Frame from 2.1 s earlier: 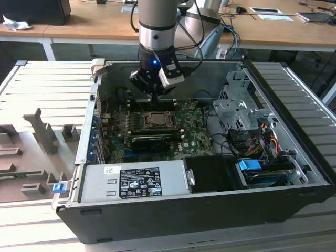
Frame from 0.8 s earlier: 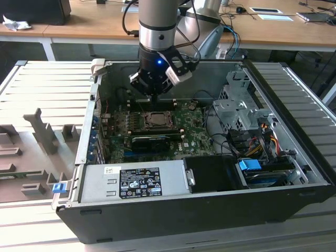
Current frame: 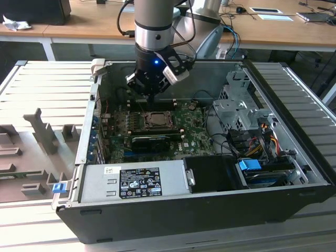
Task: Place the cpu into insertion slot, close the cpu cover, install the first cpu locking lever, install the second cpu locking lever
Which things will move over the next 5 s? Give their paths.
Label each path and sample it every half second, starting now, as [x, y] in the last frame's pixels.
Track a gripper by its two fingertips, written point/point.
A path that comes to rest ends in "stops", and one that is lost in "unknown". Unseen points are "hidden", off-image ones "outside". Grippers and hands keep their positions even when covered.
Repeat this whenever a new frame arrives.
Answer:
first metal CPU locking lever: [142, 108] [142, 108] [142, 108] [142, 108] [142, 108] [142, 108] [142, 108] [142, 107] [143, 107] [144, 107] [149, 107]
gripper: [152, 108]/[152, 109] [143, 109]/[143, 109] [141, 109]/[141, 109] [134, 109]/[133, 109] [132, 108]/[132, 108] [132, 105]/[132, 105] [133, 105]/[133, 105] [135, 105]/[135, 105] [138, 105]/[138, 105] [140, 104]/[140, 105] [143, 105]/[143, 105]

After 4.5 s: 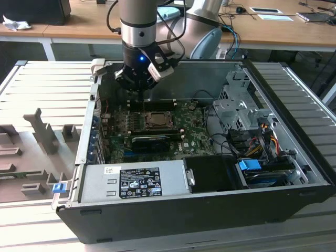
first metal CPU locking lever: [144, 107] [149, 107] [154, 108] stops
gripper: [140, 104]/[140, 105] [143, 105]/[143, 105] [146, 105]/[146, 105] [149, 105]/[149, 105] [151, 105]/[151, 105] [152, 105]/[152, 105] [153, 104]/[152, 104] [153, 106]/[153, 106] [155, 108]/[154, 108] [157, 109]/[156, 109] [158, 109]/[158, 109]

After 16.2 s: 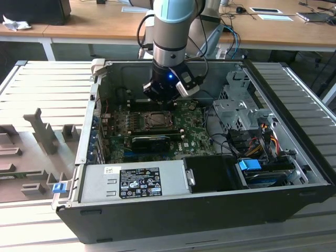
second metal CPU locking lever: [171, 120] [171, 120] [171, 120] [171, 120] [171, 120] [171, 120] [168, 120] [166, 121] [163, 122] [160, 123] [160, 123]
gripper: [164, 112]/[164, 112] [164, 113]/[164, 113] [165, 114]/[164, 114] [165, 111]/[165, 111] [165, 111]/[165, 111] [166, 113]/[166, 113] [166, 114]/[166, 114] [166, 113]/[166, 113] [167, 115]/[166, 115] [167, 118]/[167, 118] [167, 124]/[167, 124]

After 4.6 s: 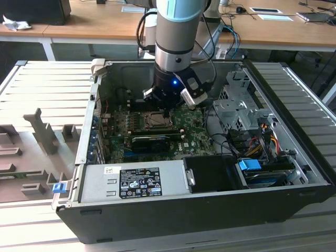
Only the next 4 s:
gripper: [167, 120]/[167, 120] [167, 124]/[167, 124] [165, 126]/[165, 126] [160, 127]/[160, 127] [155, 129]/[155, 129] [154, 131]/[154, 131] [152, 133]/[151, 133] [149, 133]/[149, 133] [148, 133]/[147, 133]

